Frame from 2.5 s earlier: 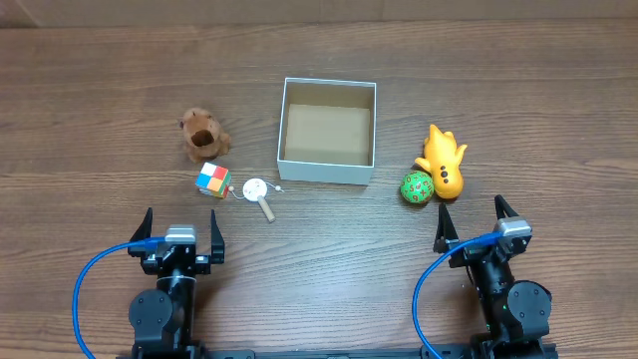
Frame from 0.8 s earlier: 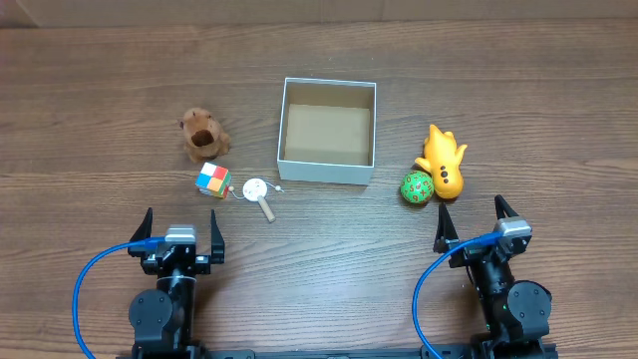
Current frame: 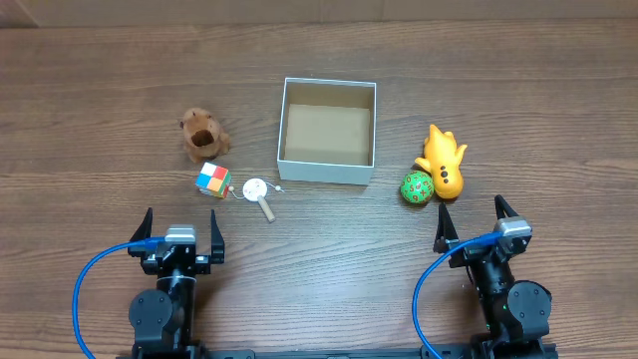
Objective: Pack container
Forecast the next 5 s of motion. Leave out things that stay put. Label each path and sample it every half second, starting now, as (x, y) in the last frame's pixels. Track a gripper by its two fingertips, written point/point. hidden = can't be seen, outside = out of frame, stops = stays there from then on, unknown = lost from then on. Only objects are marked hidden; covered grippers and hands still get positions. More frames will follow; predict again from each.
yellow rubber toy: (443, 163) (443, 163) (443, 163) (443, 163) (443, 163) (443, 163) (443, 163) (442, 164) (456, 92) (372, 83) (356, 98)
green patterned ball: (417, 187) (417, 187) (417, 187) (417, 187) (417, 187) (417, 187) (417, 187) (416, 188) (425, 190) (441, 185) (438, 184)
right gripper: (442, 203)/(497, 195) (455, 196)/(510, 193) (492, 144)/(560, 142) (466, 139)/(527, 138) (440, 135)/(493, 134) (431, 143)/(483, 142) (432, 154)/(468, 153) (436, 156)/(459, 155) (451, 92)/(476, 91) (368, 84)/(394, 79) (349, 102)/(374, 98)

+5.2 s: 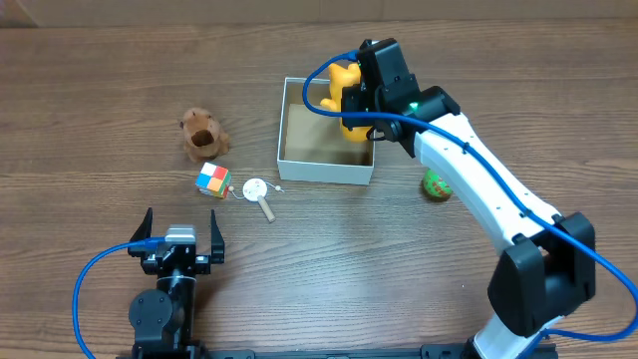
yellow rubber toy: (350, 103) (347, 127) (338, 132) stops
green patterned ball: (438, 183) (432, 189) (441, 186) (439, 184) (437, 185) (436, 161) (404, 121) (334, 111) (314, 126) (301, 134) (302, 121)
right gripper: (343, 109)/(368, 105) (336, 120)/(365, 117) (370, 118)/(410, 112) (421, 135)/(463, 138) (429, 164)/(462, 172) (427, 146)/(456, 153) (395, 110)/(427, 113) (323, 110)/(355, 104) (302, 122)/(337, 111) (327, 113)/(375, 104) (417, 85)/(470, 88)

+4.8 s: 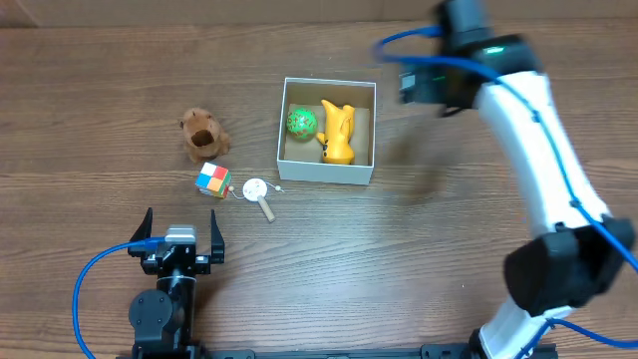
left gripper: (151, 208)/(212, 210) (151, 208)/(212, 210) (151, 208)/(212, 210) (161, 202)/(223, 209) (145, 153)/(222, 165) (170, 115)/(246, 126) (233, 117)/(301, 131) (238, 128)/(305, 133) (210, 137)/(277, 139) (196, 140)/(262, 138) (178, 146)/(238, 138)
right gripper: (401, 88)/(454, 88) (450, 80)/(501, 89) stops

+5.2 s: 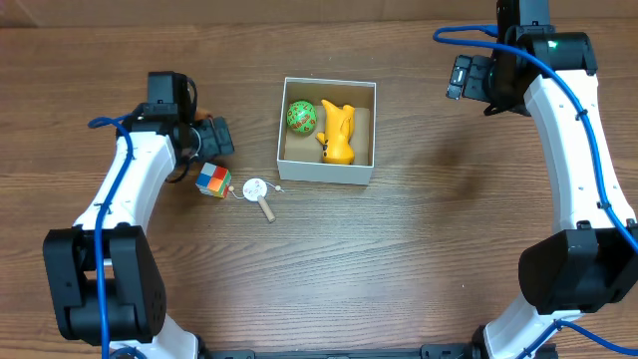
brown plush animal: (204, 135) (204, 132) (220, 102) (267, 77) (318, 112) hidden hidden (304, 144) stops
left gripper: (170, 149)/(227, 139) (185, 140)/(214, 134) (200, 111)/(230, 107) (247, 84)/(277, 87) (301, 114)/(330, 121) (300, 138)/(328, 145) (297, 137)/(326, 143) (295, 127)/(326, 135) (217, 124)/(252, 122) (212, 164)/(250, 165) (201, 172)/(245, 173)

